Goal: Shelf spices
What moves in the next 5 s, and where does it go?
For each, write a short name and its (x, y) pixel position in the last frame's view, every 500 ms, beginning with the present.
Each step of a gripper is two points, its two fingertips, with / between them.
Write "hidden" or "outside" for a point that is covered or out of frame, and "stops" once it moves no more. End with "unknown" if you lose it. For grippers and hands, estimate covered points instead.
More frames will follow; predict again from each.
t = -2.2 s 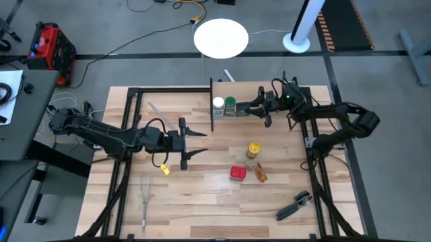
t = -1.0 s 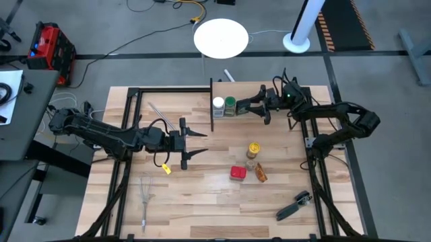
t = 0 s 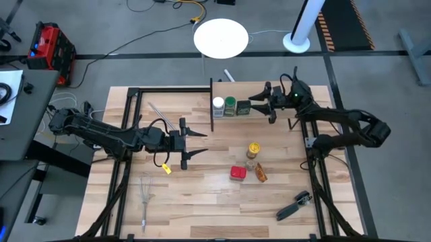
robot's left gripper: (208, 136)/(208, 148) (208, 136)/(208, 148) (205, 127)/(207, 138) (202, 121)/(205, 132) (200, 125)/(202, 136) (200, 128)/(201, 139) (201, 135)/(201, 147) stops
robot's right gripper: (250, 106)/(249, 98) (254, 109)/(253, 102) (267, 92)/(269, 85) (270, 83)/(273, 75) (255, 89)/(259, 81) (247, 96)/(251, 90) (249, 97)/(252, 93) (251, 99)/(253, 95) (249, 92)/(252, 88) (247, 99)/(249, 95) (248, 98)/(250, 95)

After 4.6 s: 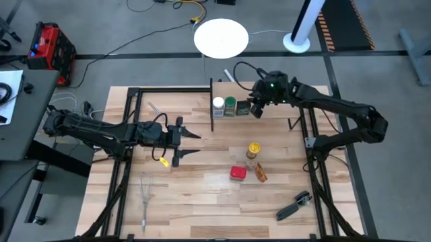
robot's left gripper: (201, 138)/(200, 150) (201, 138)/(200, 150) (200, 139)/(200, 150) (201, 140)/(200, 151) (200, 140)/(199, 152) (200, 141)/(199, 153) (200, 141)/(199, 153) (200, 142)/(199, 153) (200, 143)/(198, 154) (199, 149)/(197, 160) (199, 153)/(196, 164)
robot's right gripper: (247, 100)/(249, 96) (248, 98)/(250, 94) (247, 99)/(249, 95) (244, 115)/(244, 115) (246, 110)/(246, 110) (247, 111)/(247, 111) (247, 111)/(247, 110) (246, 115)/(246, 115) (259, 135)/(259, 135) (257, 150)/(259, 142) (253, 157)/(255, 144)

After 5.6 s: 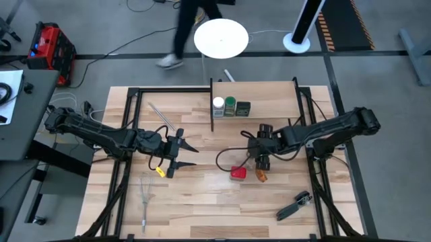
yellow-capped spice jar: (253, 150) (253, 150) (253, 150) (253, 150) (253, 150) (255, 139) (258, 120) (261, 105) (261, 104) (260, 107) (261, 108)
robot's right gripper: (253, 155)/(255, 142) (252, 153)/(254, 140) (253, 155)/(254, 143) (253, 157)/(254, 145) (253, 155)/(255, 145) (255, 151)/(258, 141) (258, 127)/(264, 118) (261, 110)/(268, 103) (260, 107)/(268, 101) (259, 108)/(267, 101) (261, 112)/(270, 104)

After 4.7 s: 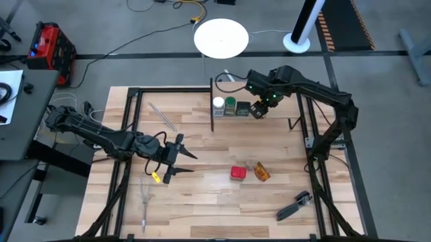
robot's right gripper: (261, 110)/(269, 103) (260, 112)/(270, 104) (260, 109)/(270, 101) (255, 102)/(265, 94) (277, 105)/(278, 104) (279, 116)/(279, 116) (269, 112)/(269, 112) (262, 111)/(262, 111) (269, 101)/(269, 101) (276, 100)/(276, 100) (267, 102)/(267, 102)

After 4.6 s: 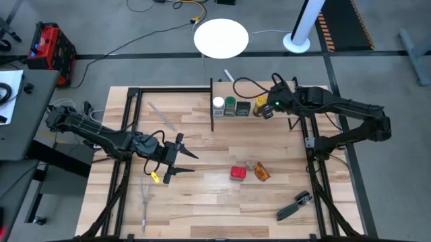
robot's right gripper: (273, 100)/(273, 100) (266, 104)/(267, 104) (264, 110)/(264, 110) (257, 107)/(257, 107) (255, 104)/(255, 104) (263, 93)/(263, 93) (261, 101)/(262, 101) (258, 101)/(258, 101) (253, 105)/(253, 105) (252, 98)/(252, 97) (260, 97)/(260, 97)

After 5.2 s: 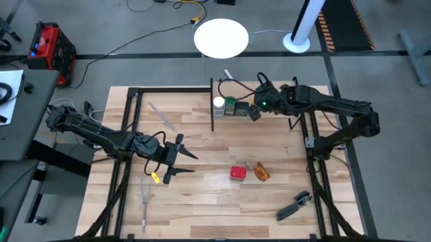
robot's right gripper: (259, 100)/(259, 100) (258, 103)/(258, 103) (257, 103)/(257, 103) (255, 102)/(255, 102) (256, 102)/(256, 101) (258, 104)/(258, 104) (255, 106)/(255, 106) (251, 106)/(251, 106) (251, 98)/(251, 98) (261, 95)/(261, 95) (261, 101)/(261, 101)

